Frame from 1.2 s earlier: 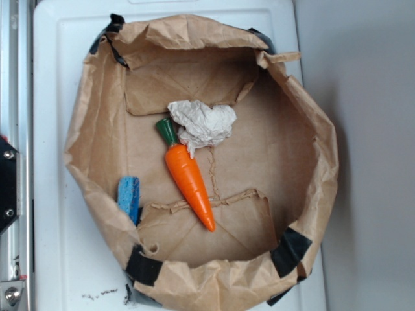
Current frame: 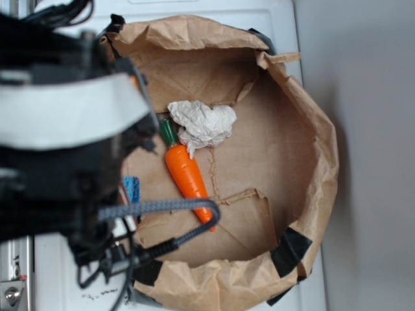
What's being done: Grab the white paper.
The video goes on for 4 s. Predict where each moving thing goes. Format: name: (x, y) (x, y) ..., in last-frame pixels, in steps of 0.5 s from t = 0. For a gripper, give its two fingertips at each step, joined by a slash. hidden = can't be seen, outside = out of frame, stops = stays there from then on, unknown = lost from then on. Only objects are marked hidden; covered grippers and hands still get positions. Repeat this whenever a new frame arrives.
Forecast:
orange toy carrot: (186, 174) (186, 174) (186, 174) (186, 174) (186, 174) (186, 174) (186, 174) (183, 175) (176, 176)
black robot gripper: (68, 162)/(139, 133) (117, 142)/(187, 115) (165, 123)/(234, 98) (212, 105)/(279, 83) (219, 104)/(285, 81) (195, 108)/(255, 86) (171, 119)/(223, 99) (176, 137)/(223, 119) (182, 144)/(227, 126)

